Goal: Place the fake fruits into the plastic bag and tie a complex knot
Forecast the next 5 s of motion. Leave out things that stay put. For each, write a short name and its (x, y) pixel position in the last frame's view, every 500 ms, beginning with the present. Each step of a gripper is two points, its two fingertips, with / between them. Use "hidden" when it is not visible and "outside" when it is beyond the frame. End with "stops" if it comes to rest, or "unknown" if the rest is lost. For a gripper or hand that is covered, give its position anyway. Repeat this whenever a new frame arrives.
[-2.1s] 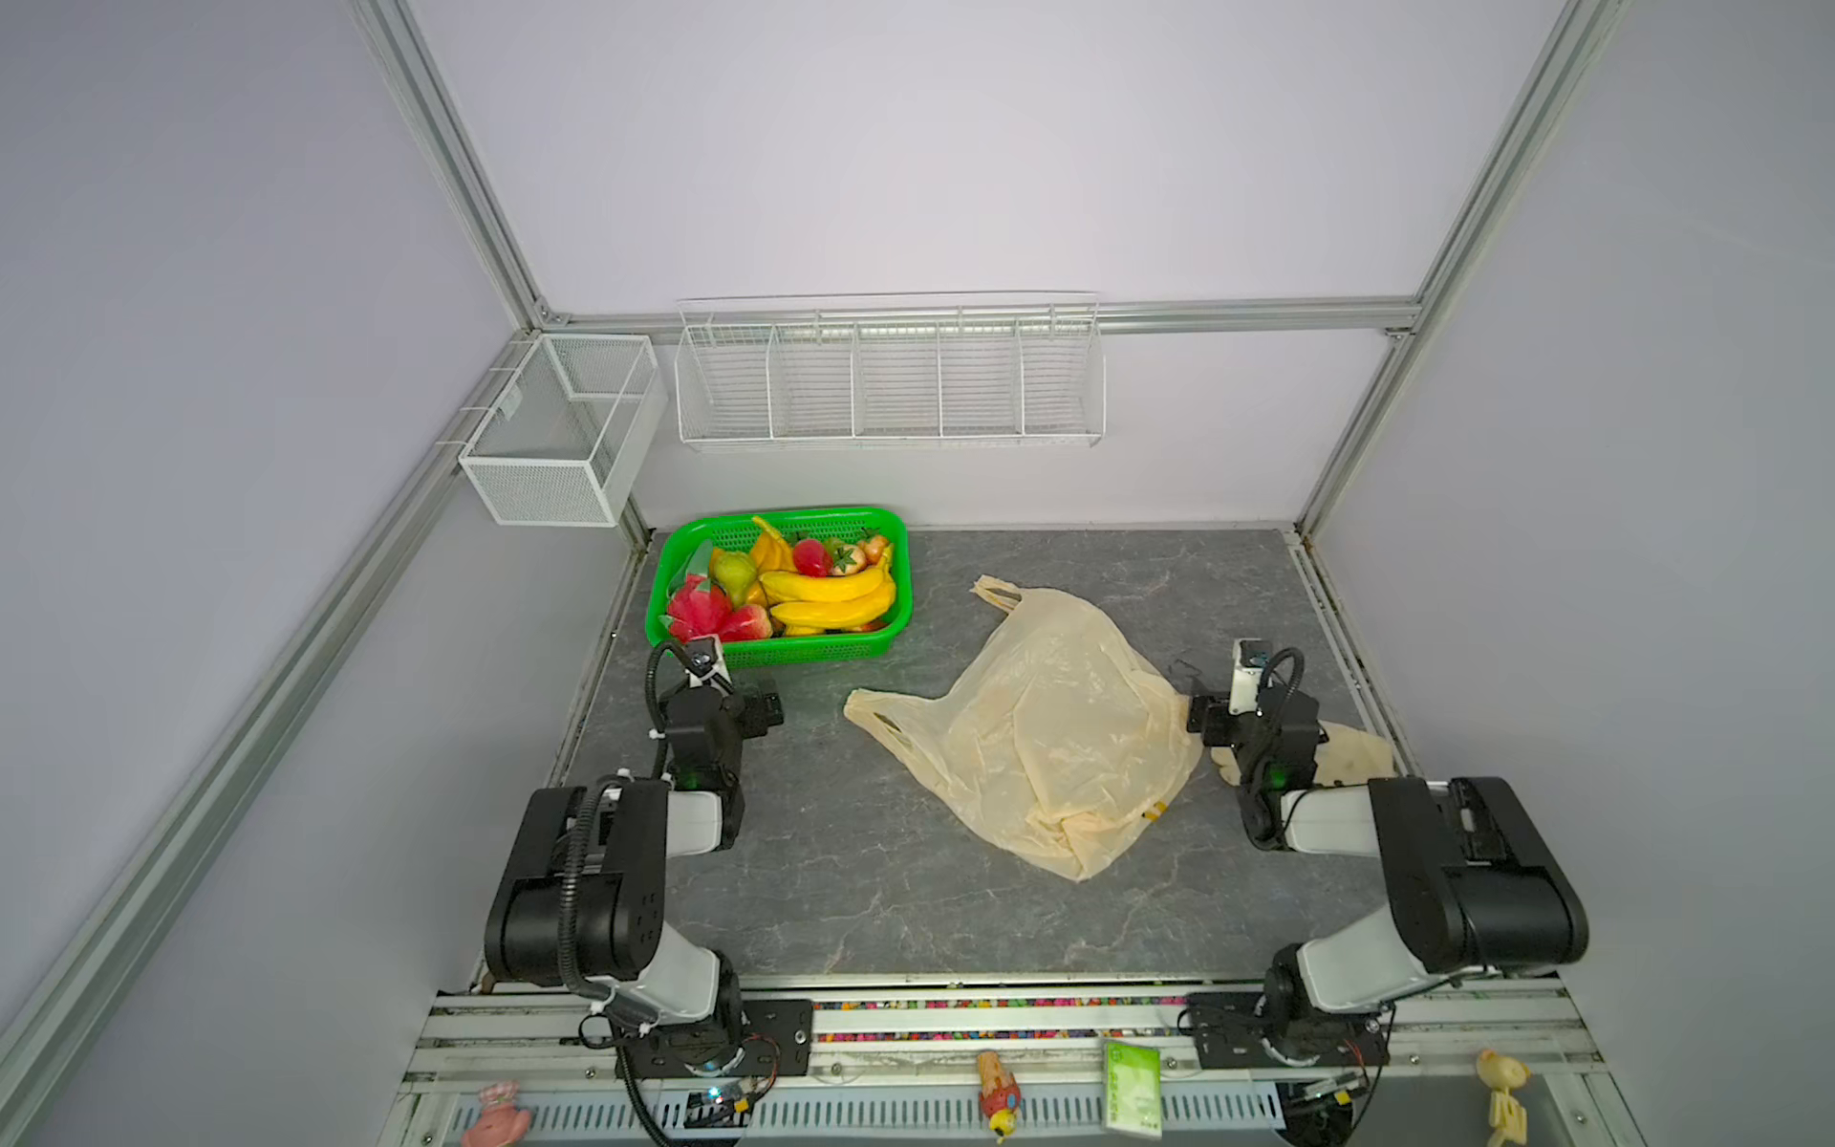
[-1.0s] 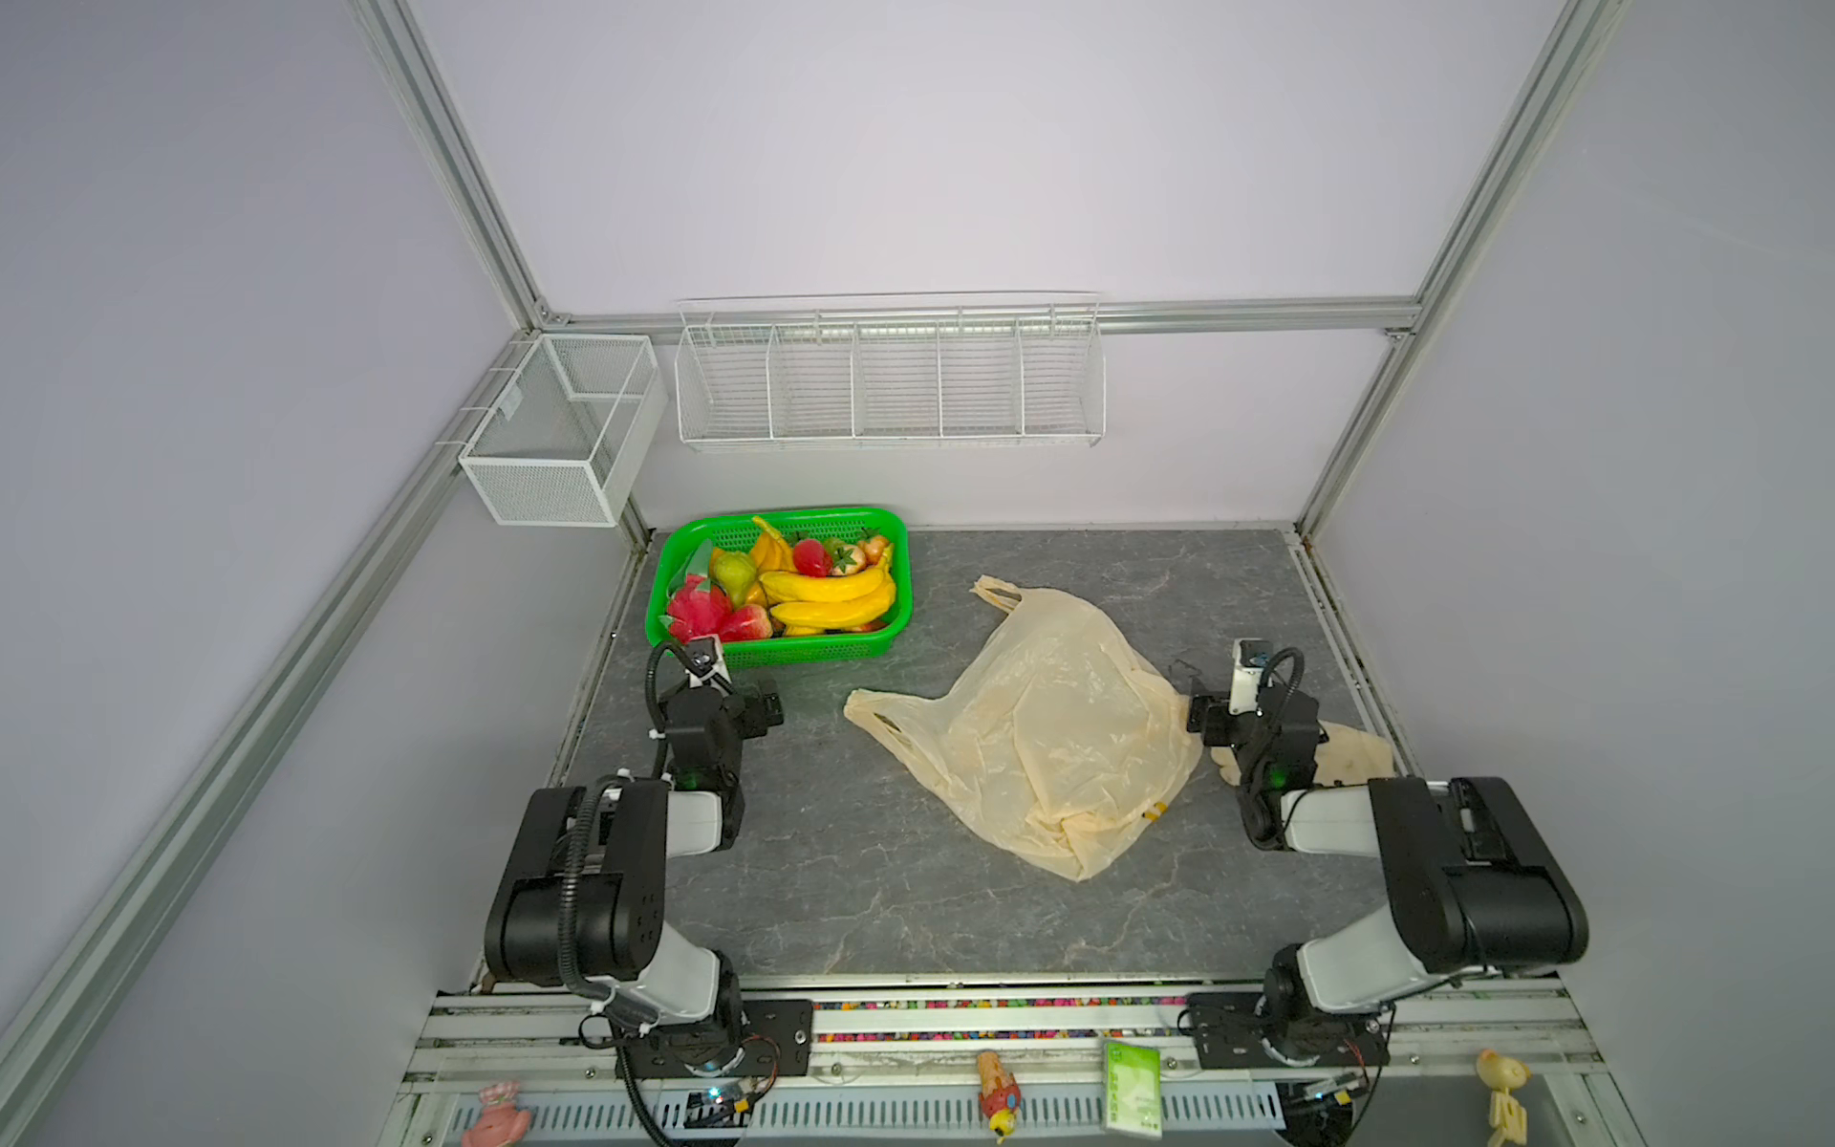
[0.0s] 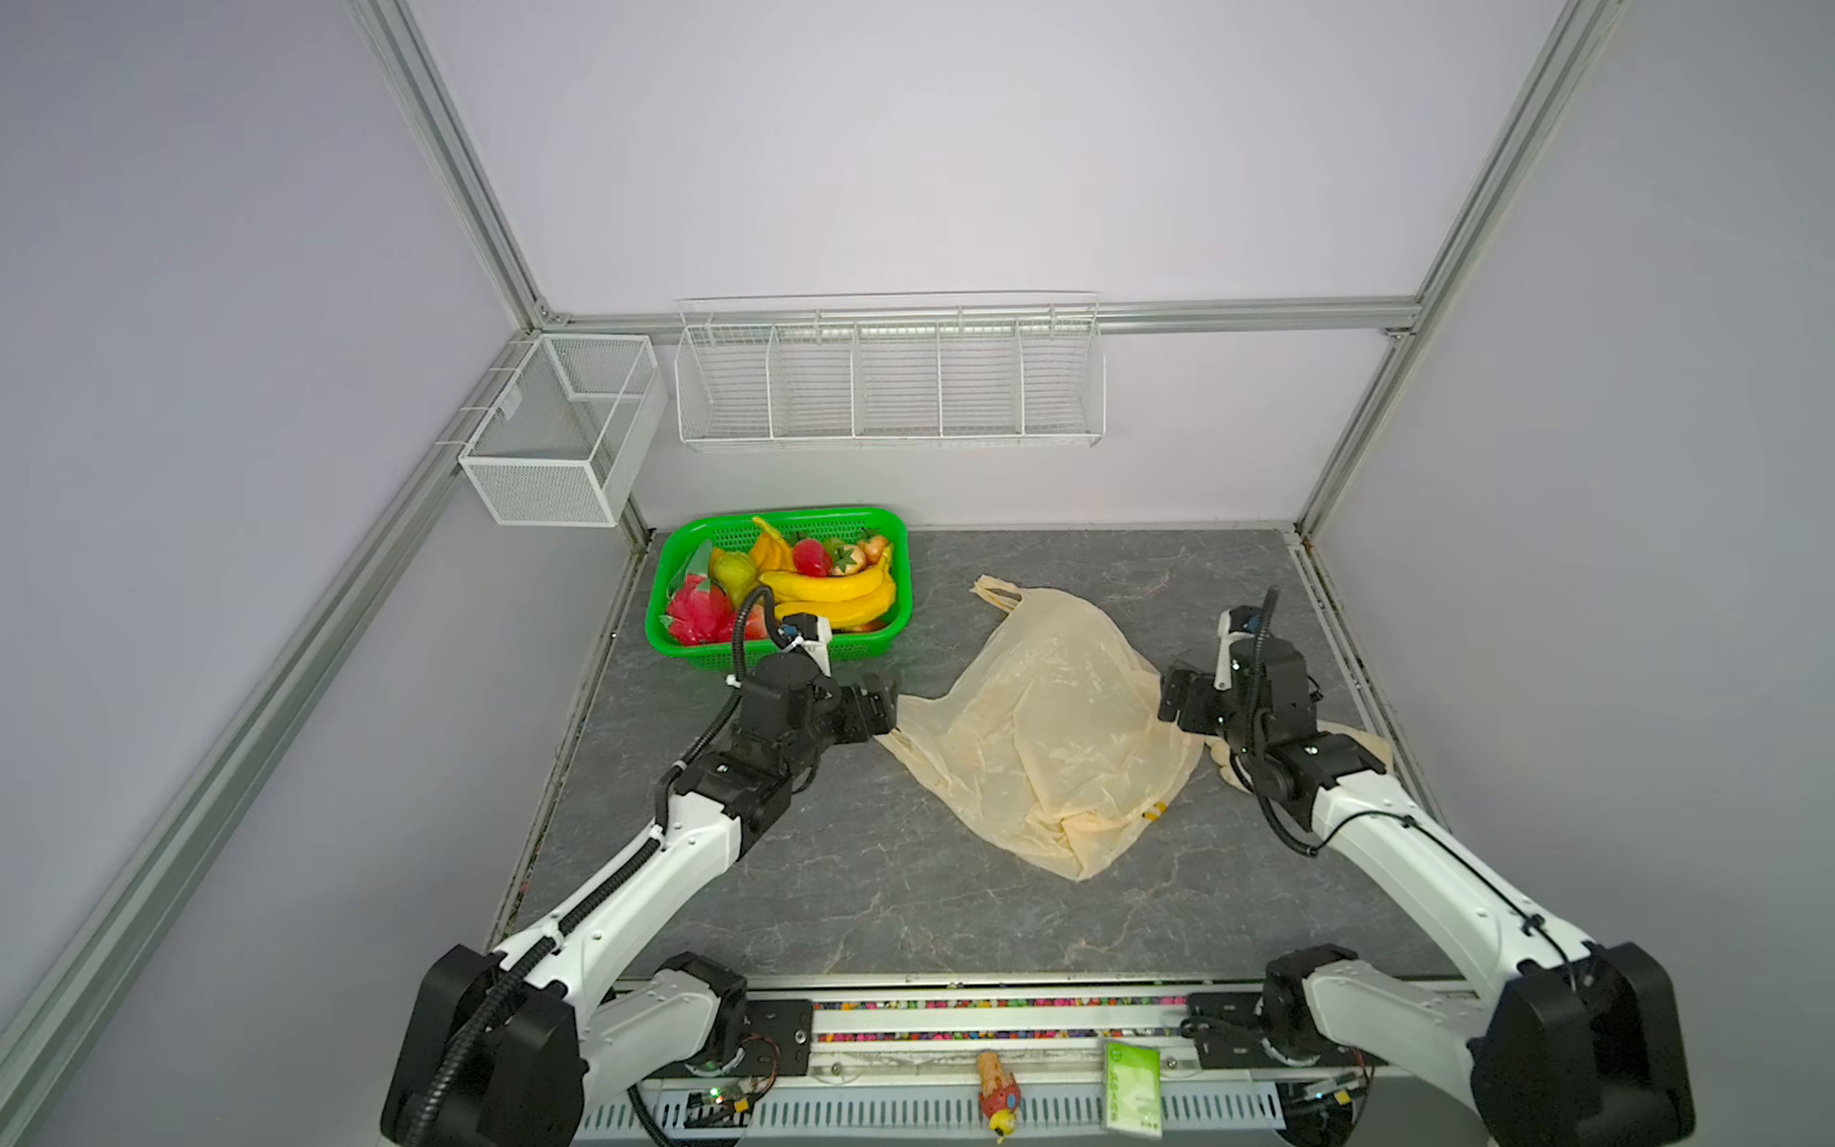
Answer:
beige plastic bag: (1044, 731) (1044, 727) (1059, 717) (1082, 713) (1088, 709) (1094, 705) (1100, 699) (1113, 698) stops
robot's left gripper: (834, 685)/(894, 677) (827, 708)/(891, 700) (820, 708)/(883, 701) (840, 718)/(900, 712) (828, 711)/(891, 705) (822, 713)/(884, 706) (819, 714)/(883, 707) (860, 703)/(920, 705) (921, 682)/(982, 690) (921, 623)/(974, 619) (960, 607)/(962, 607)
robot's right gripper: (1163, 676)/(1230, 685) (1162, 744)/(1188, 748) (1162, 658)/(1164, 657) (1182, 625)/(1189, 620) (1110, 622)/(1164, 597) (991, 710)/(1038, 678) (1012, 707)/(1020, 701) (1065, 673)/(1067, 672) (1065, 685)/(1067, 684) (1066, 688)/(1068, 687) (1105, 677)/(1109, 675)

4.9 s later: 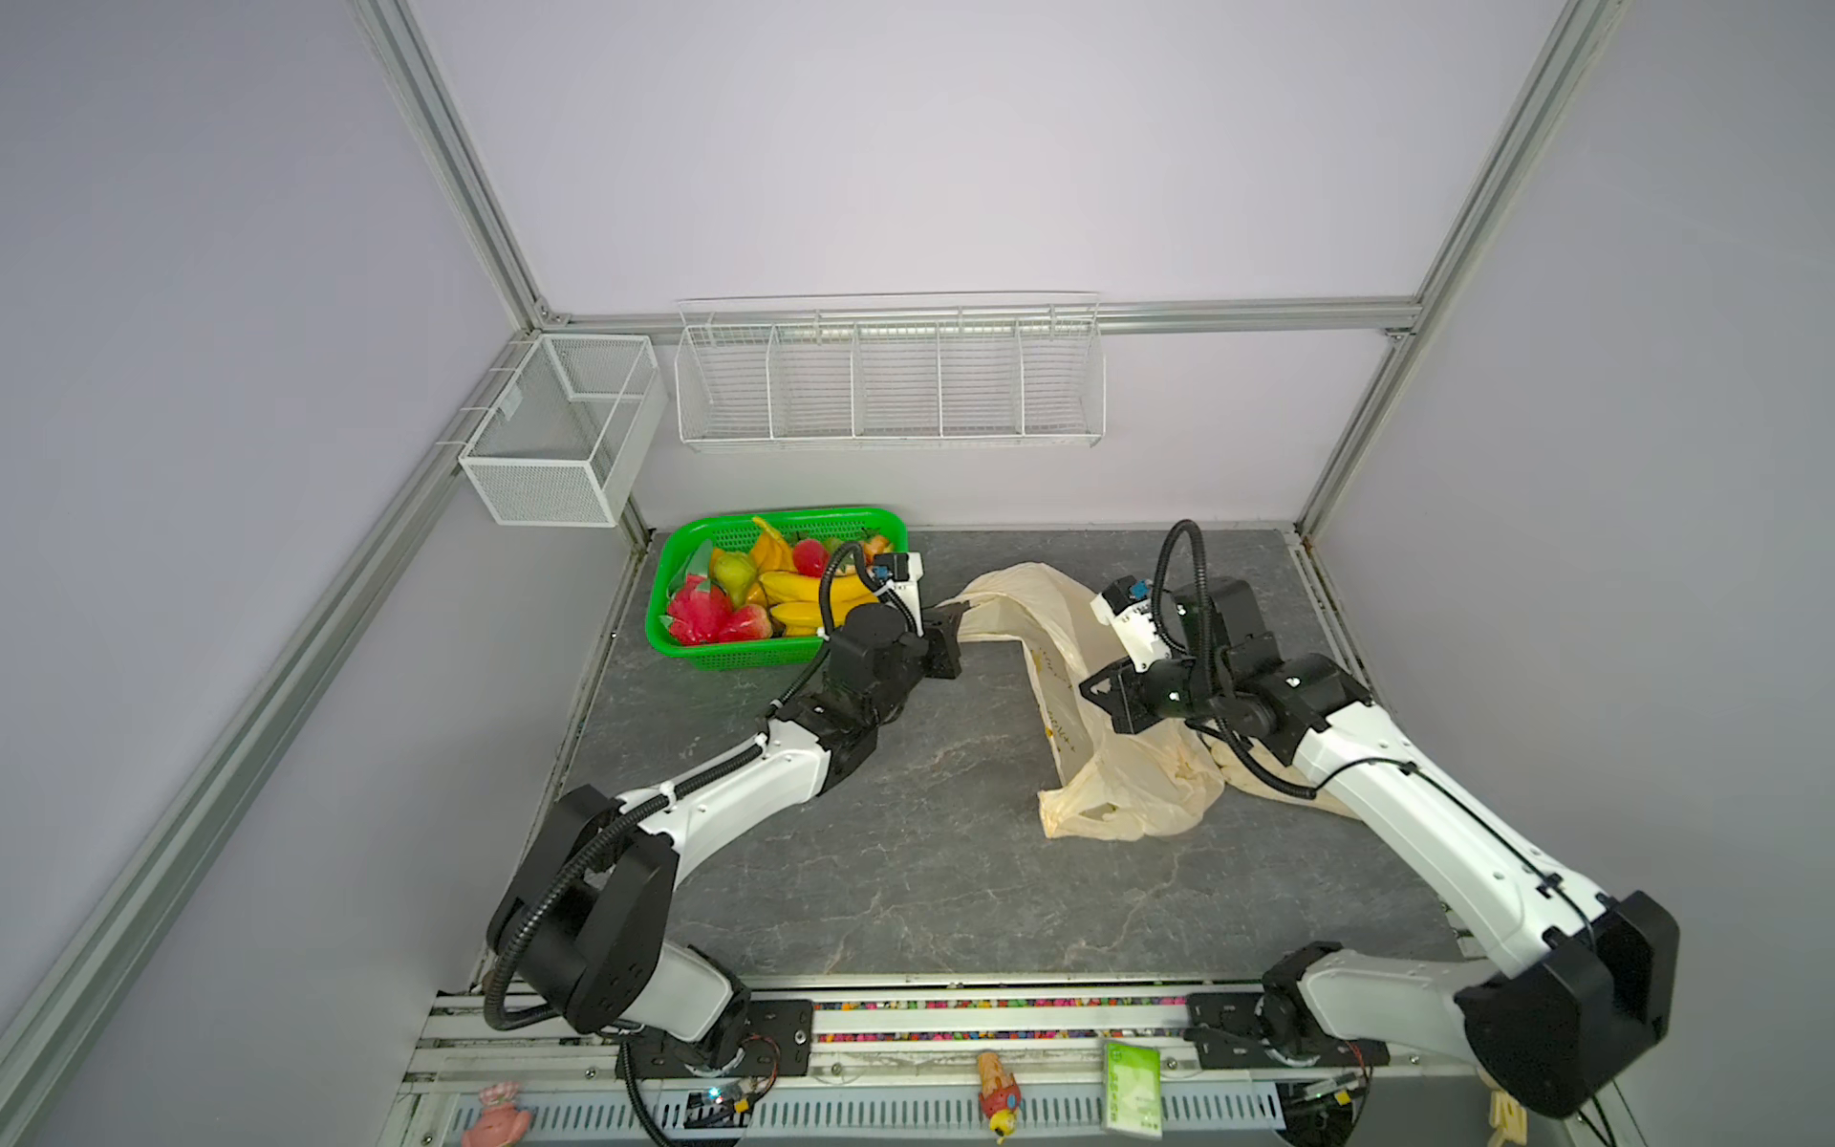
beige plastic bag: (1112, 711) (1110, 700) (1089, 725) (1087, 719) (1079, 709) (1058, 696) (1047, 683) (1051, 681) (1050, 723) (1054, 745) (1072, 722)
robot's left gripper: (952, 608)/(960, 608) (985, 619)/(987, 619) (980, 626)/(982, 626) (915, 629)/(962, 621) (867, 711)/(921, 710) (948, 717)/(997, 719) (981, 680)/(1018, 681) (931, 696)/(933, 696) (945, 703)/(994, 723) (943, 679)/(1005, 713) (943, 640)/(945, 641)
robot's right gripper: (1082, 689)/(1085, 688) (1102, 675)/(1118, 667) (1056, 720)/(1093, 694) (1071, 696)/(1073, 695) (1057, 684)/(1059, 685) (1039, 671)/(1041, 672) (1034, 671)/(1036, 672) (1205, 626)/(1208, 626) (1113, 660)/(1115, 660) (1091, 681)/(1093, 681) (1150, 656)/(1153, 655)

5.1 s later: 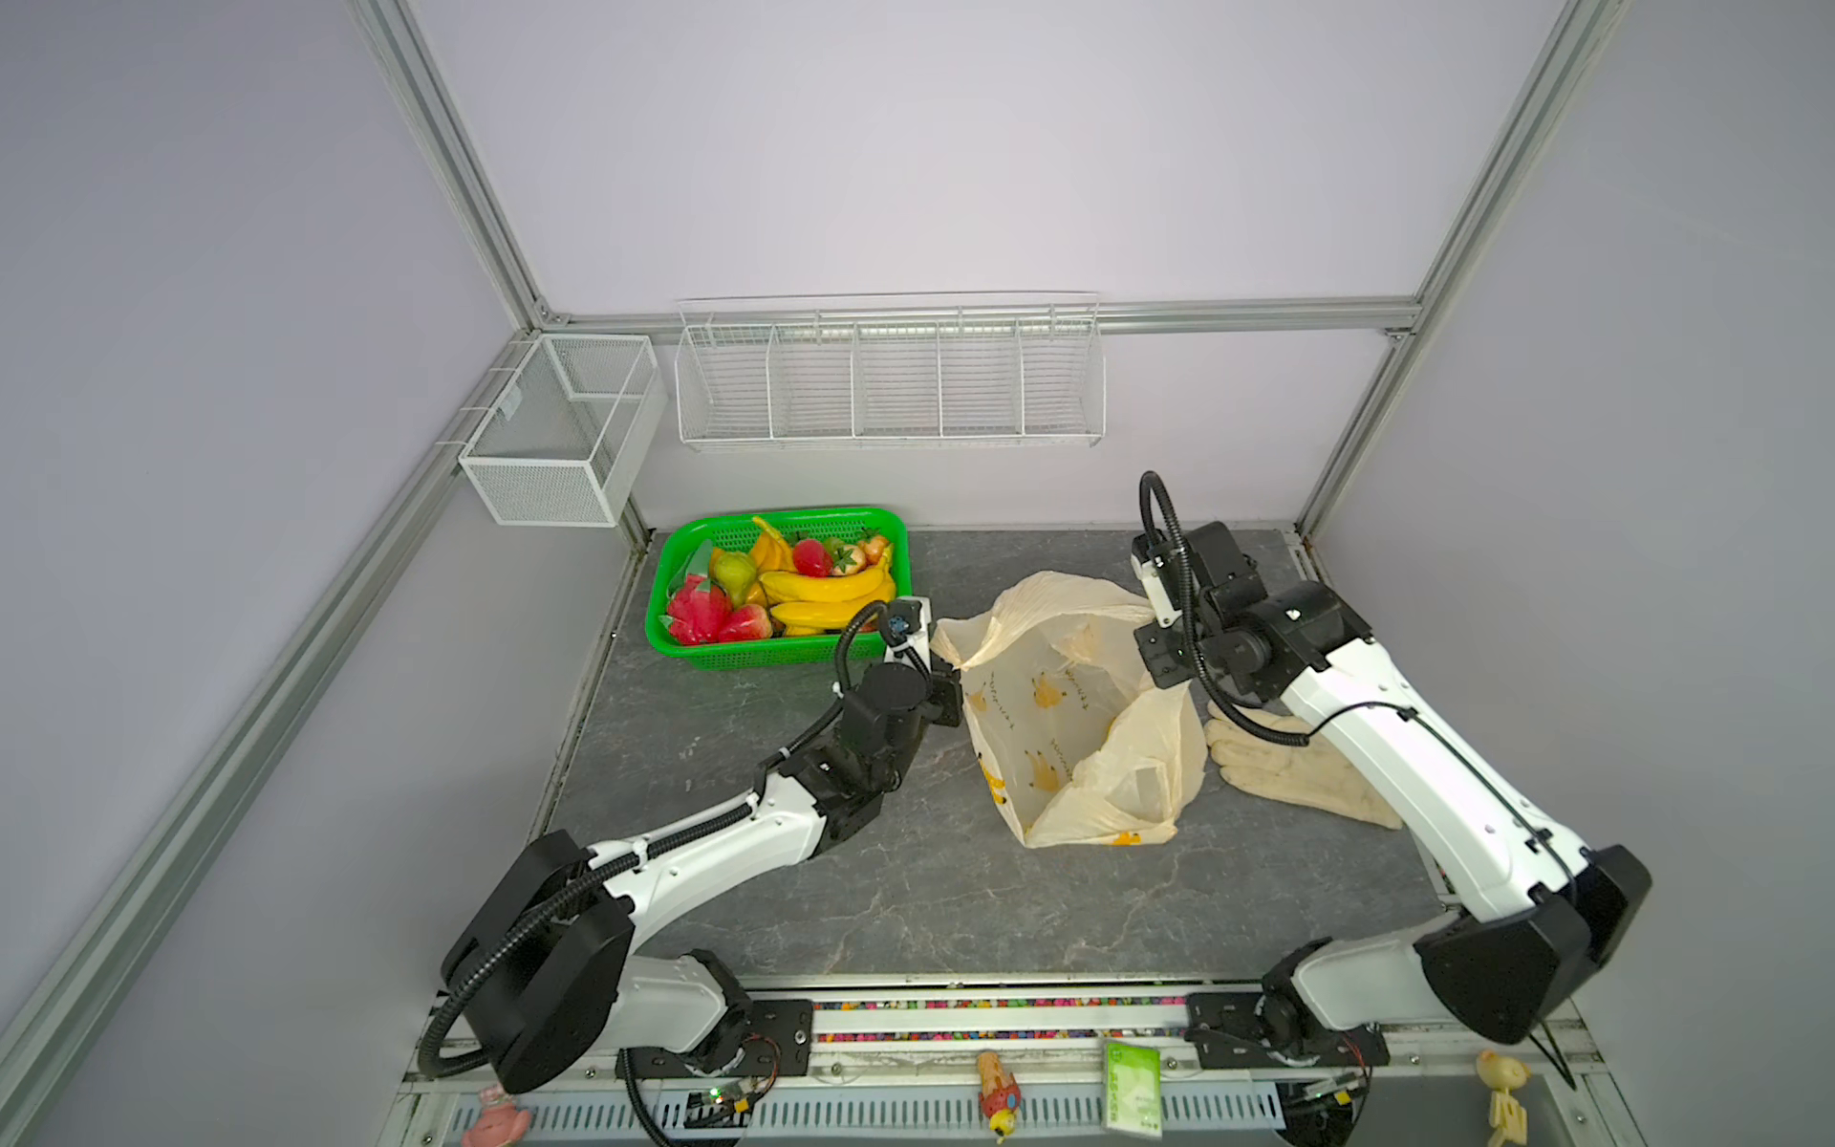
small red fruit: (811, 559) (811, 559) (811, 559) (811, 559) (811, 559) (811, 559) hidden hidden hidden hidden (968, 697)
robot's left gripper: (941, 642)/(943, 642) (955, 654)/(998, 662) (860, 657)/(916, 660) (763, 607)/(820, 594) (663, 632)/(718, 607) (723, 601)/(777, 585) (781, 569)/(829, 557) (797, 560)/(838, 549) (805, 556)/(835, 548) (828, 613)/(861, 606) (966, 708)/(998, 719)
robot's right gripper: (1169, 639)/(1171, 638) (1152, 640)/(1154, 639) (1091, 632)/(1094, 632) stops

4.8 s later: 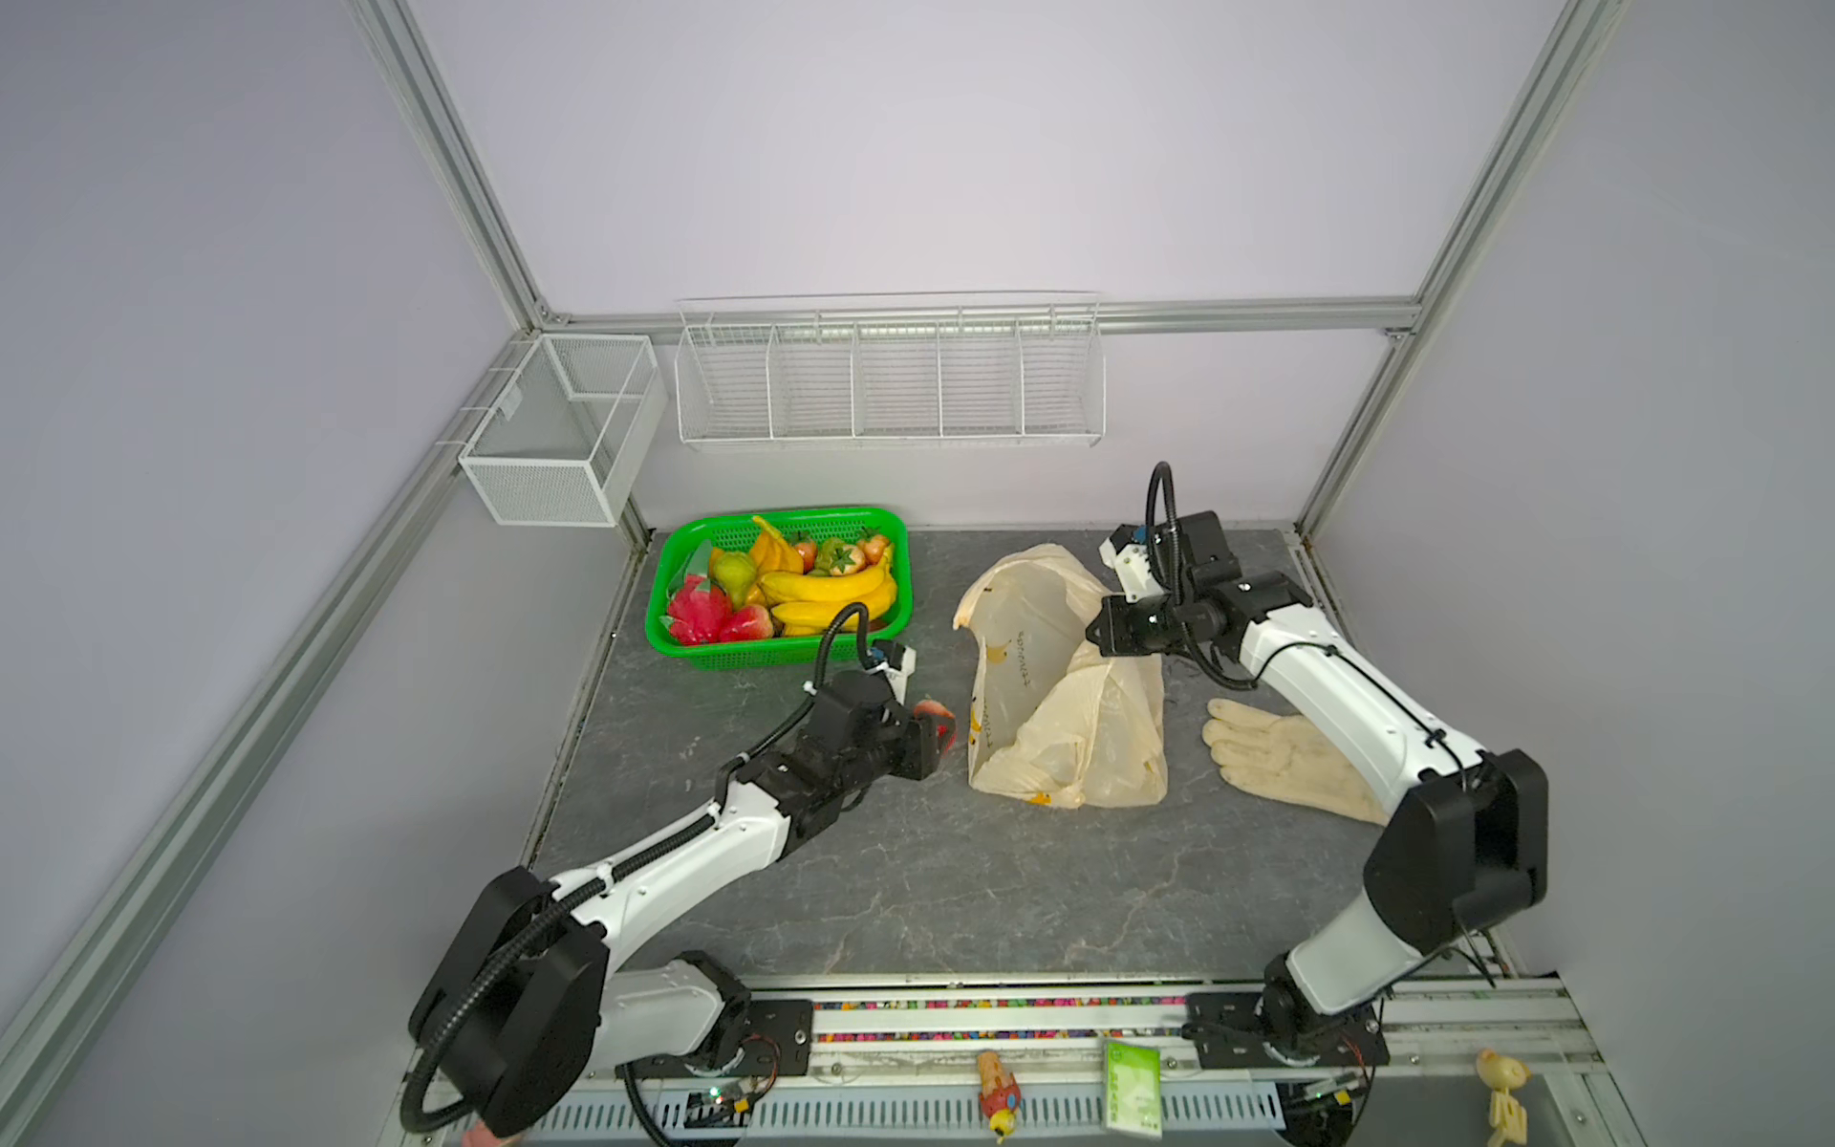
small red fruit: (935, 723) (1018, 660) hidden hidden hidden hidden hidden hidden hidden hidden hidden
robot's left gripper: (914, 718)/(947, 723) (1003, 654)/(1036, 664) (1027, 681)/(1068, 691) (1013, 677)/(1073, 697) (988, 693)/(1040, 719) (834, 606)/(897, 607) (810, 577)/(867, 590) (734, 558)/(783, 544) (754, 544)/(784, 527) (769, 527)/(781, 520) (769, 525)/(774, 522)

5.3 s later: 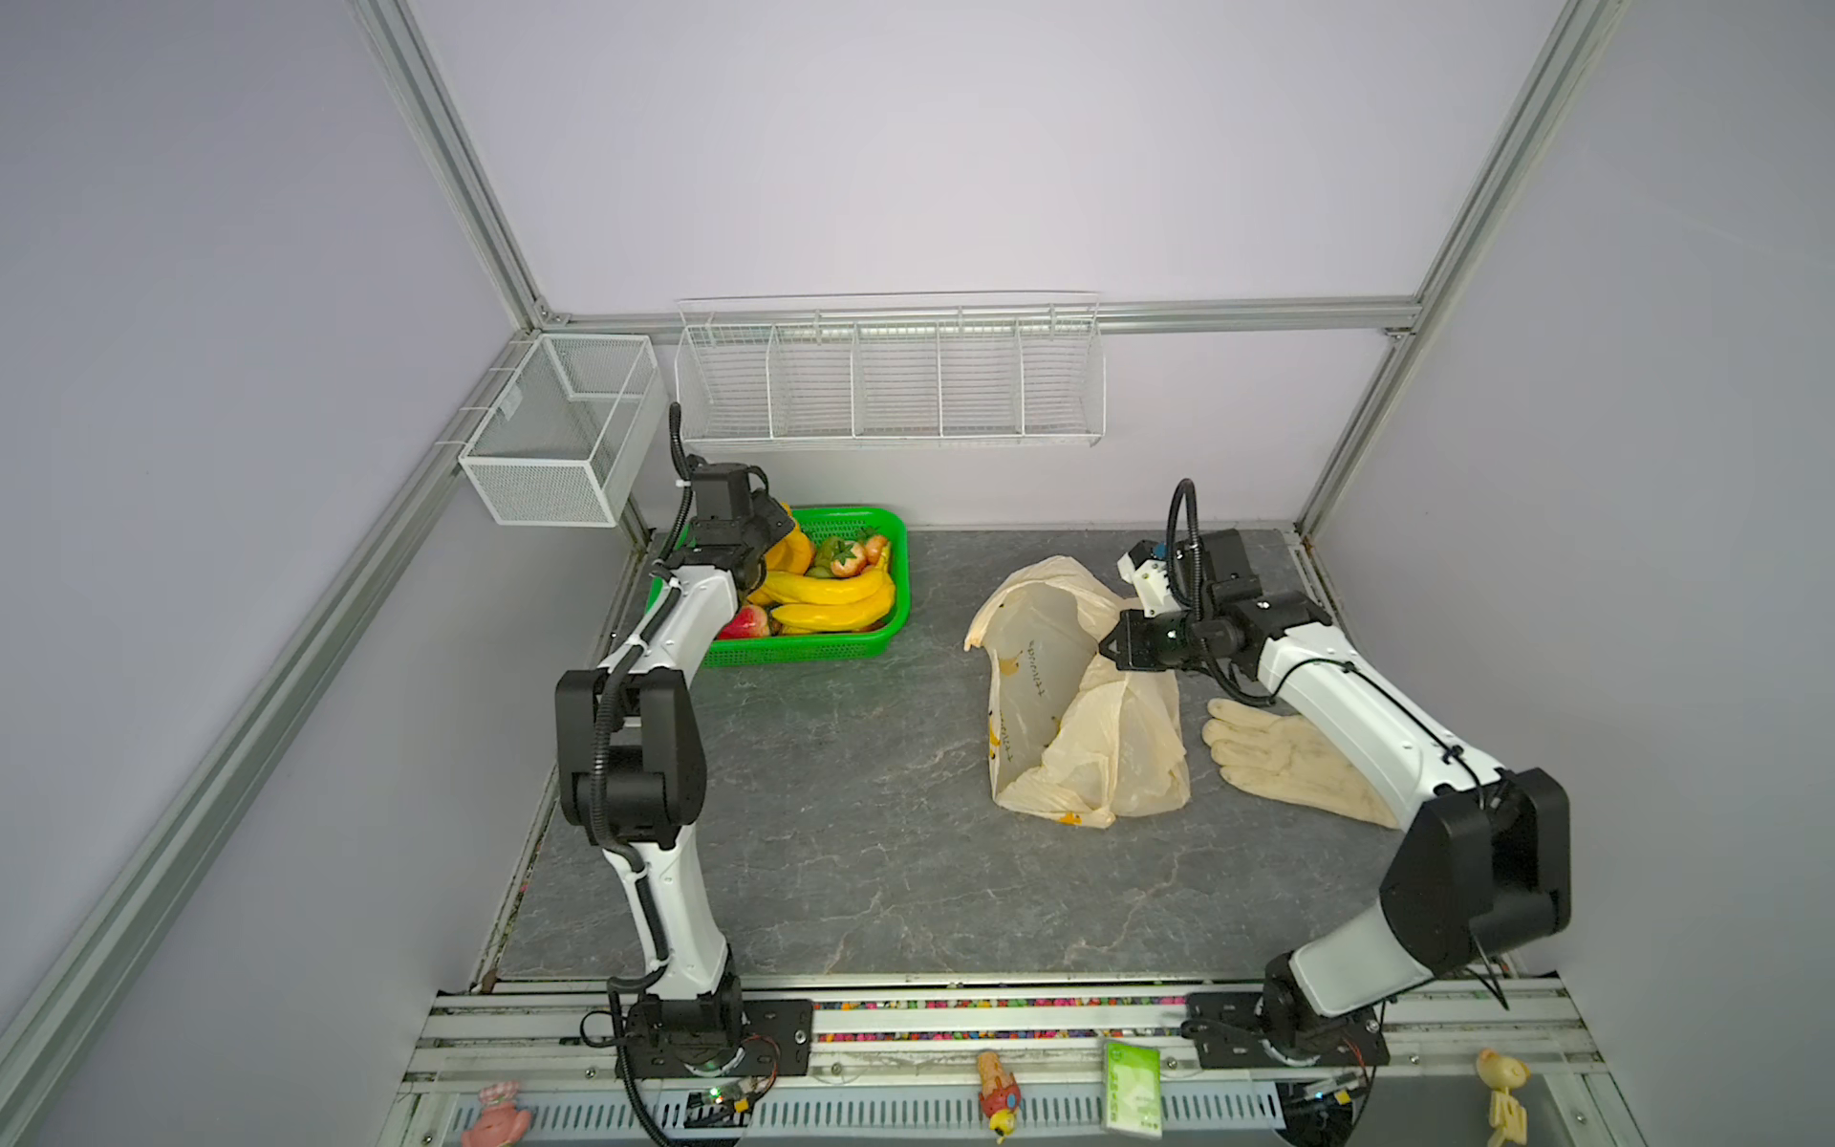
orange-yellow banana bunch: (780, 548) (770, 518) (782, 522) (859, 583) (952, 656) (1044, 728) (1053, 705) (1066, 715) (1063, 702) (1059, 686) (1058, 682)
robot's left gripper: (765, 515)/(769, 511) (750, 484)/(753, 480) (751, 485)/(752, 481) (846, 632)/(850, 632) (983, 791)/(987, 794) (1038, 735)/(1042, 740) (1060, 718)/(1062, 723) (1072, 716)/(1073, 721) (1079, 683)/(1083, 687) (1055, 671)/(1088, 713) (1029, 652)/(1067, 703)
robot's right gripper: (1101, 649)/(1103, 649) (1101, 652)/(1103, 652) (1101, 652)/(1102, 652) (1101, 650)/(1103, 650) (1091, 660)/(1093, 659) (1089, 666)/(1091, 666) (1084, 673)/(1085, 673) (1080, 682)/(1082, 681) (1070, 680)/(1071, 680) (1084, 671)/(1085, 671) (1095, 670)/(1096, 670)

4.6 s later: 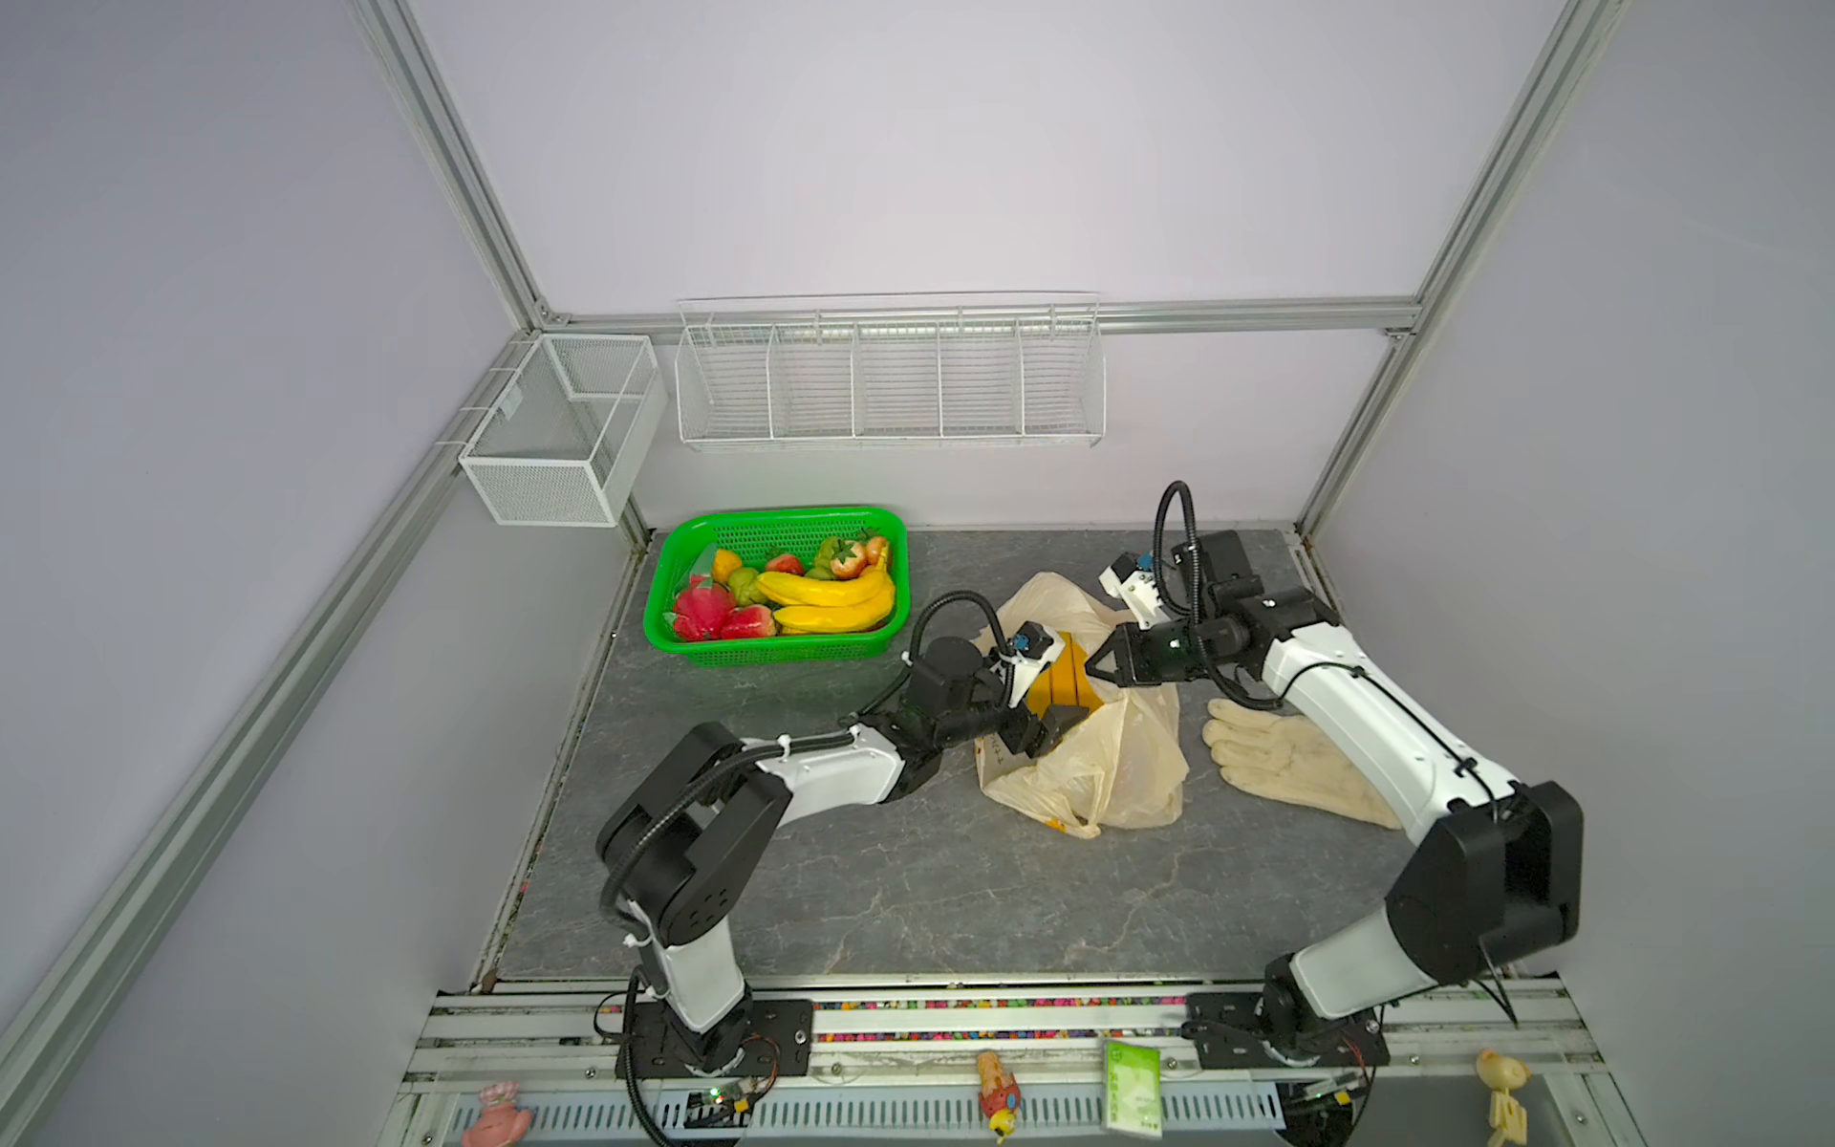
robot's left gripper: (1051, 667)/(1086, 712) (1013, 651)/(1053, 701) (749, 609)/(814, 613) (718, 611)/(777, 619) (755, 605)/(777, 609) (773, 616)/(786, 618) (774, 614)/(781, 615) (716, 606)/(759, 617) (721, 605)/(762, 620) (726, 611)/(768, 624) (730, 624)/(775, 631)

